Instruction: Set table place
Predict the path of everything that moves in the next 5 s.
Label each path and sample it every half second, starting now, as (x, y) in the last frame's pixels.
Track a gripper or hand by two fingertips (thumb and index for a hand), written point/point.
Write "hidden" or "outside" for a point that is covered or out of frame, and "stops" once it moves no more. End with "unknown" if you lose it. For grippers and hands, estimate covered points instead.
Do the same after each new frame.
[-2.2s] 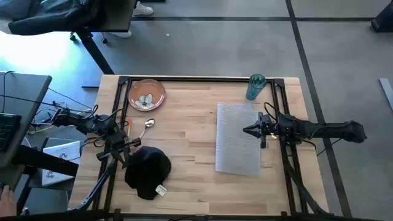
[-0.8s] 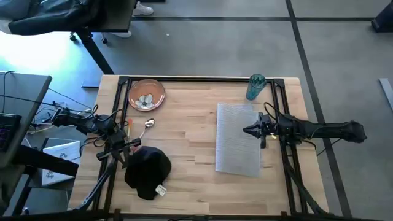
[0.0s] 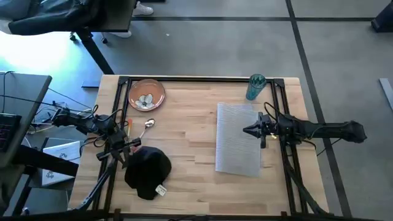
left gripper: (123, 168)/(125, 168) (123, 168)/(125, 168) (123, 168)/(125, 168) (123, 168)/(125, 168) (123, 168)/(125, 168) (123, 168)/(125, 168) (123, 168)/(125, 168) (123, 168)/(125, 168) (123, 168)/(125, 168) (126, 165)/(128, 165) (143, 151)/(145, 149)

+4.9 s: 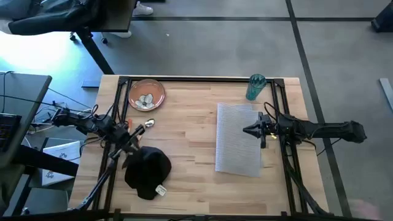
left gripper: (139, 157)/(141, 155) (155, 131)/(155, 129) (155, 120)/(155, 118) (162, 124)/(162, 122) (174, 128)/(174, 126) (187, 132)/(187, 130) (193, 136)/(193, 131) (198, 141)/(199, 130) (200, 144)/(201, 129) (190, 141)/(192, 125) (197, 138)/(198, 123)
right gripper: (243, 129)/(243, 131) (243, 129)/(243, 131) (243, 129)/(243, 131) (243, 129)/(243, 131) (243, 129)/(243, 131) (243, 129)/(243, 131) (243, 128)/(243, 130) (243, 126)/(243, 128) (242, 127)/(242, 128) (240, 133)/(240, 135) (242, 136)/(242, 139)
hand on the right: (354, 212)/(351, 202) (338, 219)/(335, 215) (338, 220)/(335, 215) (338, 220)/(335, 215) outside outside outside outside outside outside outside

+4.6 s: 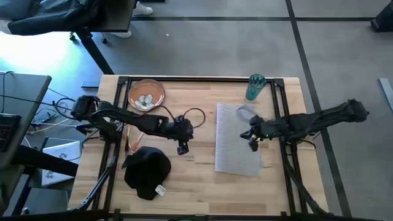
grey woven placemat: (238, 140) (238, 140) (238, 140) (236, 139) (233, 139) (233, 140) (232, 139) (231, 138) (227, 135) (219, 130) (219, 130)
left gripper: (189, 140)/(190, 124) (199, 138)/(200, 122) (209, 136)/(210, 120) (210, 140)/(211, 125) (205, 141)/(208, 126) (206, 144)/(209, 129) (215, 150)/(218, 135) (204, 151)/(209, 136) (212, 155)/(217, 142) (219, 153)/(223, 141) (216, 155)/(221, 142)
right gripper: (240, 134)/(240, 137) (242, 137)/(243, 140) (244, 139)/(246, 142) (236, 141)/(237, 144) (228, 142)/(229, 145) (232, 145)/(233, 149) (245, 149)/(247, 158) (247, 151)/(246, 162) (243, 153)/(242, 161) (230, 143)/(231, 145) (230, 142)/(231, 144)

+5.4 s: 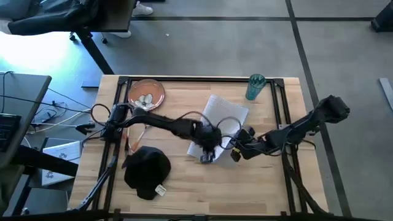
grey woven placemat: (219, 130) (219, 130) (219, 130) (219, 130) (217, 128) (216, 129) (217, 133) (217, 138) (214, 142) (211, 144) (210, 144)
left gripper: (213, 156)/(219, 144) (216, 158)/(221, 145) (219, 160)/(223, 147) (222, 150)/(225, 144) (209, 132)/(210, 130) (195, 128)/(195, 126) (187, 137)/(187, 135) (181, 144)/(182, 142) (174, 151)/(175, 149) (170, 156)/(172, 156) (168, 156)/(170, 155)
right gripper: (230, 141)/(231, 143) (231, 140)/(231, 142) (231, 140)/(231, 141) (230, 139)/(231, 141) (227, 140)/(228, 142) (231, 142)/(232, 144) (241, 144)/(242, 146) (240, 148)/(241, 150) (239, 151)/(239, 153) stops

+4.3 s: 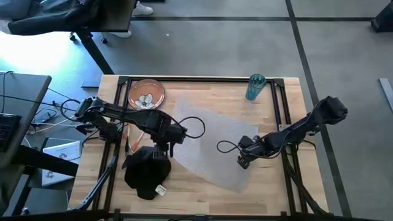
black cap with white tag: (147, 171) (147, 173) (147, 174) (146, 176) (145, 179) (145, 180) (145, 180) (145, 180) (146, 180) (147, 176) (155, 154)
left gripper: (171, 157)/(173, 156) (169, 156)/(171, 155) (167, 156)/(169, 155) (166, 157)/(168, 154) (166, 160)/(170, 151) (153, 169)/(161, 158) (131, 182)/(144, 173) (129, 187)/(142, 178) (133, 184)/(138, 181) (142, 173)/(144, 171) (154, 149)/(156, 147)
right gripper: (239, 152)/(239, 154) (237, 151)/(238, 153) (236, 150)/(236, 152) (235, 148)/(235, 150) (235, 143)/(236, 145) (234, 140)/(234, 142) (232, 137)/(232, 139) (229, 135)/(228, 142) (231, 131)/(228, 141) (214, 136)/(212, 149) (192, 136)/(189, 150)

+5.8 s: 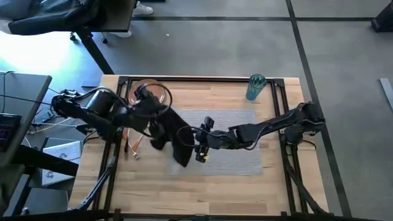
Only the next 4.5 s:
black cap with white tag: (173, 136) (181, 121) (181, 120) (183, 112) (186, 114) (190, 115) (193, 117) stops
left gripper: (165, 125)/(167, 123) (171, 121)/(173, 119) (173, 120)/(174, 118) (176, 109)/(177, 107) (177, 113)/(178, 111) (178, 116)/(180, 114) (179, 119)/(181, 118) stops
right gripper: (186, 131)/(183, 145) (205, 128)/(205, 144) (200, 141)/(197, 152) (182, 132)/(181, 146) (186, 131)/(184, 144) (190, 130)/(187, 143) (194, 129)/(191, 141) (210, 116)/(206, 127) (219, 115)/(216, 127) (220, 120)/(216, 132)

